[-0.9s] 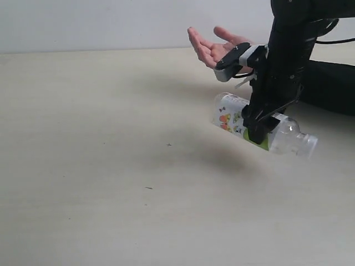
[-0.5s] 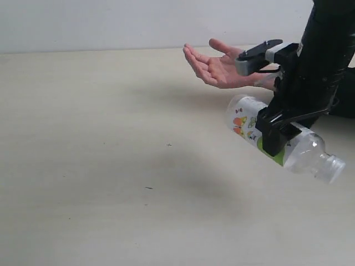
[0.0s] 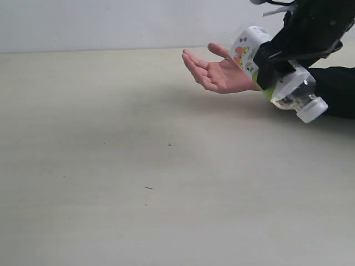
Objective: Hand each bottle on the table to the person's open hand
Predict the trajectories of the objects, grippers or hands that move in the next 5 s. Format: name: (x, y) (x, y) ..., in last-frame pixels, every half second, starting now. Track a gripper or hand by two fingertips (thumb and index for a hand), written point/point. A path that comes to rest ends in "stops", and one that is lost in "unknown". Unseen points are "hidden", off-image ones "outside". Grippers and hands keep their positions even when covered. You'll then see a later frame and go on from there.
clear plastic bottle with colorful label: (276, 72) (244, 64) (225, 69) (226, 71) (226, 74) (223, 71) (221, 50) (332, 1) hidden hidden hidden
person's hand: (210, 45)/(184, 51) (214, 49)/(186, 53) (221, 49)/(190, 54) (225, 51)/(192, 57) (226, 52)/(192, 59) (228, 49)/(191, 59) (237, 38)/(184, 49) outside outside outside outside
robot's right gripper: (260, 86)/(292, 70) (231, 76)/(260, 64) (214, 77)/(242, 70) (214, 79)/(243, 73) (212, 81)/(246, 73) (220, 42)/(254, 33) (288, 44)/(289, 44) (321, 109)/(321, 109) (323, 107)/(323, 107) outside outside

